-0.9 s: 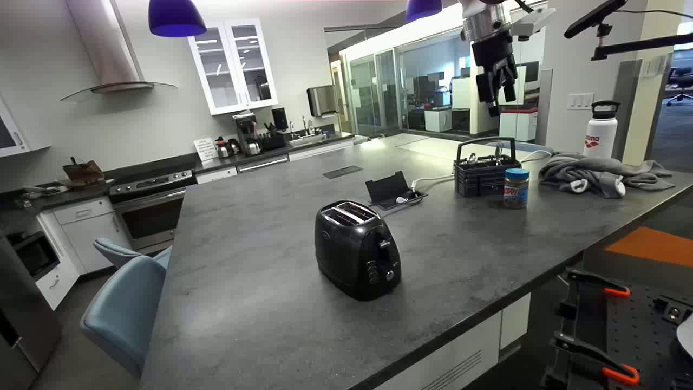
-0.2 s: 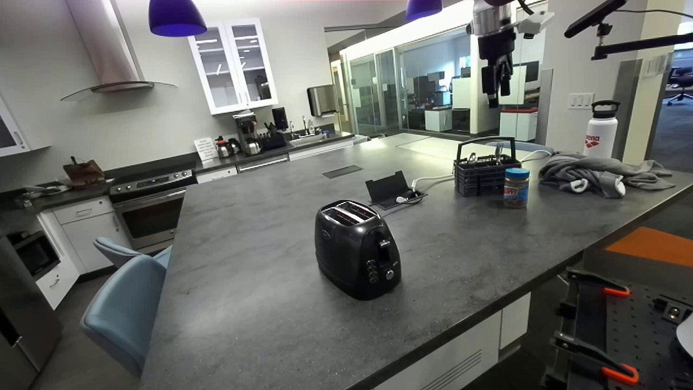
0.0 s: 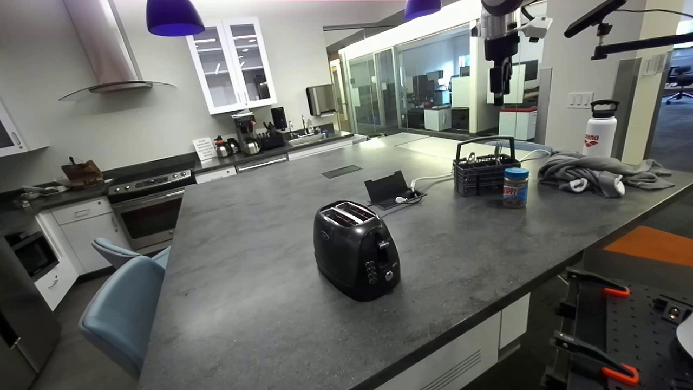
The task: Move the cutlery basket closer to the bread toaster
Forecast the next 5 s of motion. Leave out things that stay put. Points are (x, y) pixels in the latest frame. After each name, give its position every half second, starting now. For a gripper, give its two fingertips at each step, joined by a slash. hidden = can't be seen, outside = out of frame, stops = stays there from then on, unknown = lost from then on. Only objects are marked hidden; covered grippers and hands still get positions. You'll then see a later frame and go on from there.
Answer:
black cutlery basket: (486, 172) (486, 172) (486, 172) (486, 172) (486, 172) (486, 172) (486, 172) (486, 172) (482, 170) (475, 162) (468, 154)
gripper: (504, 95)/(498, 106) (496, 102)/(497, 111) (493, 100)/(493, 111) (496, 111)/(498, 123) (491, 122)/(493, 134) (481, 132)/(483, 142) (477, 140)/(478, 148) (476, 146)/(476, 148) (476, 144)/(476, 145) (473, 133)/(473, 134) (464, 129)/(464, 130)

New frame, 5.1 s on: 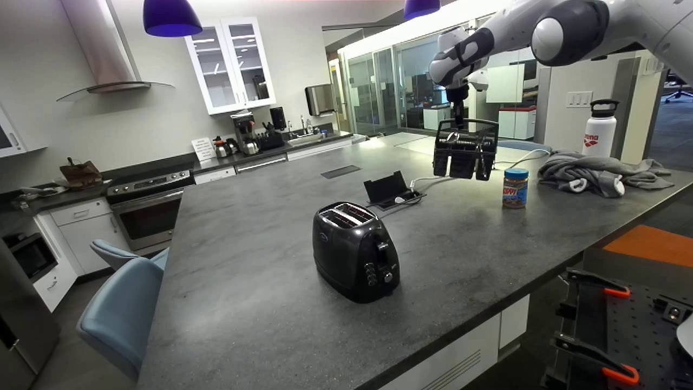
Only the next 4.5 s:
black cutlery basket: (466, 152) (457, 154) (449, 157) (449, 164) (451, 176) (447, 187) (440, 193) (439, 197) (441, 201) (443, 205)
gripper: (461, 128)/(461, 129) (448, 126)/(448, 127) (444, 131)/(445, 132) (447, 133)/(448, 134) (449, 148)/(450, 149) (444, 156)/(446, 157) (436, 161)/(438, 162) (436, 171)/(438, 172) (431, 168)/(441, 173) (438, 137)/(457, 148)

